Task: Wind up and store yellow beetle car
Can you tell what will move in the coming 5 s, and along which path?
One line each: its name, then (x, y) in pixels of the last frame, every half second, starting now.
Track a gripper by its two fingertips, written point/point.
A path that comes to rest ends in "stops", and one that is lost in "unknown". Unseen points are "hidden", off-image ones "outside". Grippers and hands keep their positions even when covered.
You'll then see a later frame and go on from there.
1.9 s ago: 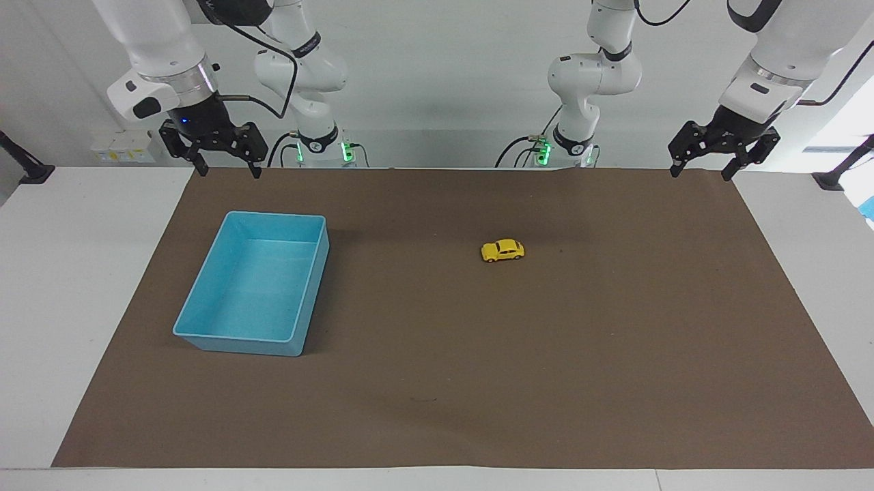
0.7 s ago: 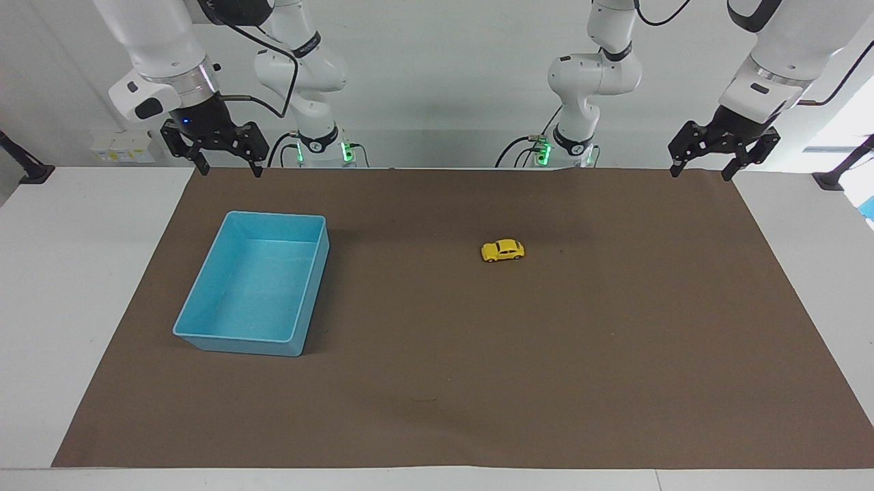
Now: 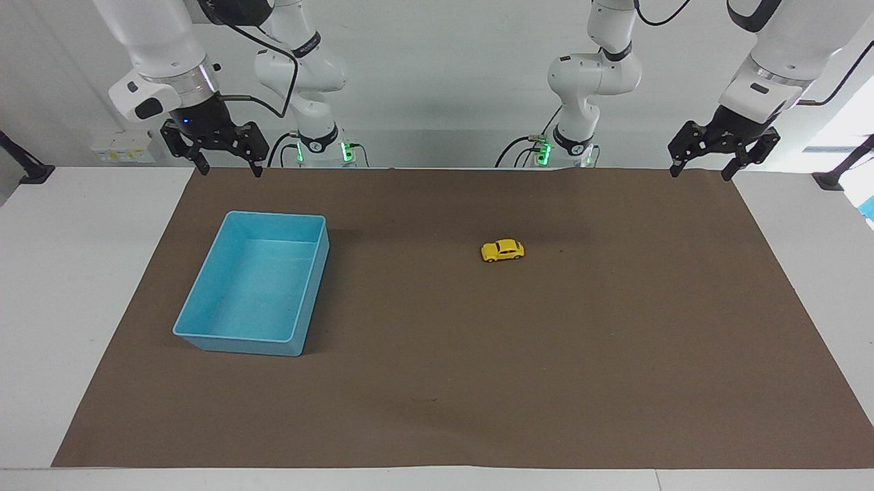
robot's left gripper: (677, 173)/(725, 176) (675, 174)/(723, 176) (674, 176)/(718, 171) (672, 181)/(700, 160) (646, 175)/(650, 143) (623, 191)/(609, 157) (589, 205)/(570, 175) (563, 206)/(540, 179) (526, 239)/(508, 213) (512, 249)/(496, 224) (512, 257)/(496, 232)

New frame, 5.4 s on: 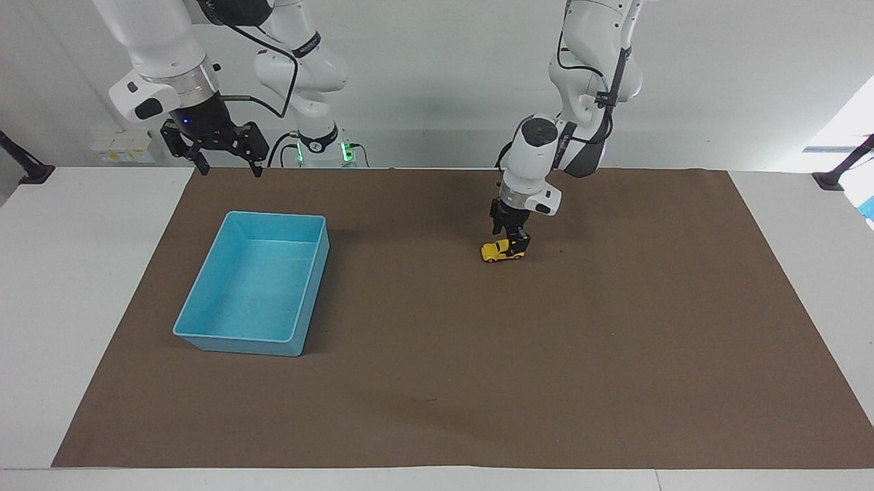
yellow toy beetle car: (503, 251) (502, 250) (513, 249) (528, 248) (533, 248) (511, 252) (437, 269) (364, 286) (344, 291) stops
robot's left gripper: (510, 257)/(496, 236) (508, 255)/(500, 243) (518, 254)/(509, 243) (541, 252)/(532, 241) (541, 252)/(532, 241) (546, 255)/(529, 234) (548, 256)/(529, 232) (582, 271)/(558, 246) (586, 274)/(564, 247) (601, 273)/(591, 243) (622, 272)/(627, 245)

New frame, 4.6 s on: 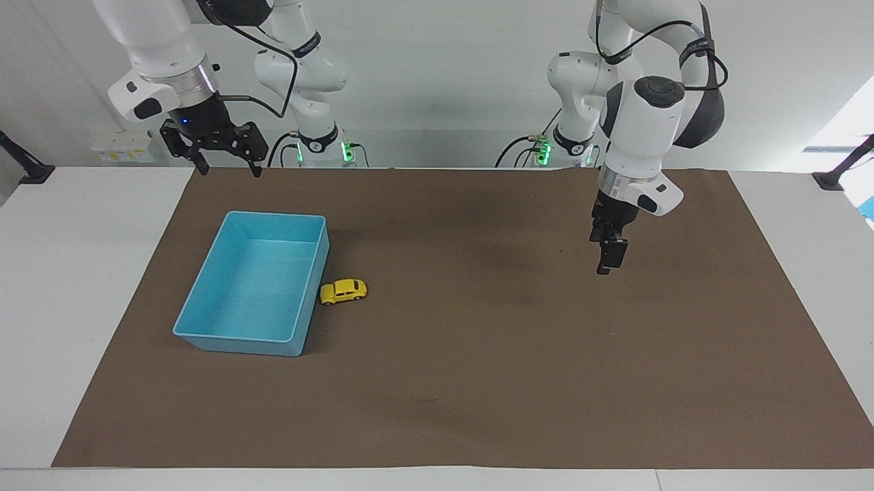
yellow toy beetle car: (344, 291) (344, 291) (344, 291) (344, 291) (344, 291) (344, 291) (344, 291) (342, 290) (349, 285) (358, 280) (331, 272)
robot's left gripper: (604, 273)/(596, 243) (625, 272)/(633, 245) (626, 262)/(653, 244) (639, 247)/(679, 237) (656, 218)/(699, 213) (678, 175)/(726, 171) (677, 160)/(727, 158) (669, 160)/(718, 160) stops
robot's right gripper: (207, 171)/(256, 174) (215, 183)/(263, 186) (252, 192)/(293, 205) (270, 206)/(297, 230) (302, 223)/(315, 255) (324, 248)/(329, 281) (345, 266)/(350, 298) (345, 277)/(349, 303) (352, 280)/(354, 296) (365, 273)/(368, 289) (345, 257)/(354, 273)

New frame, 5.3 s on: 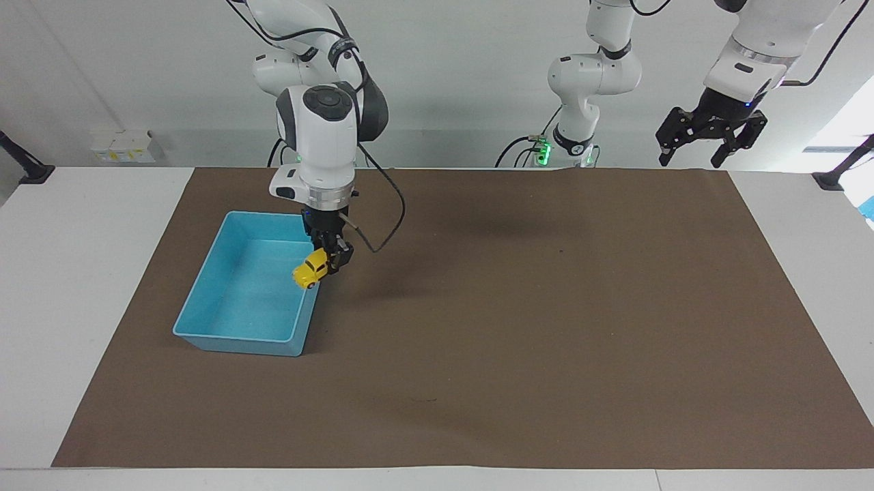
yellow toy beetle car: (314, 267) (273, 269) (234, 273) (234, 273) (238, 277) (262, 278) (271, 281) stops
robot's right gripper: (319, 256)/(331, 271) (273, 257)/(292, 267) (228, 262)/(251, 267) (225, 265)/(249, 266) (229, 271)/(251, 272) (256, 273)/(276, 273) (265, 273)/(285, 273) (268, 279)/(287, 279) (253, 275)/(289, 276) (233, 267)/(273, 268) (206, 251)/(251, 252)

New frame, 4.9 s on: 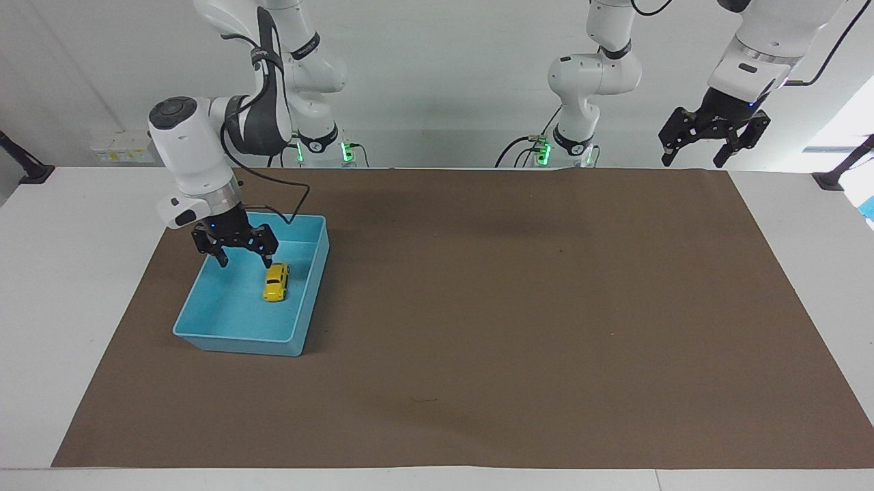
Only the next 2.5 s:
robot's right gripper: (214, 258)/(257, 259) (190, 216)/(235, 221) (213, 188)/(259, 195) (200, 173)/(248, 179) stops

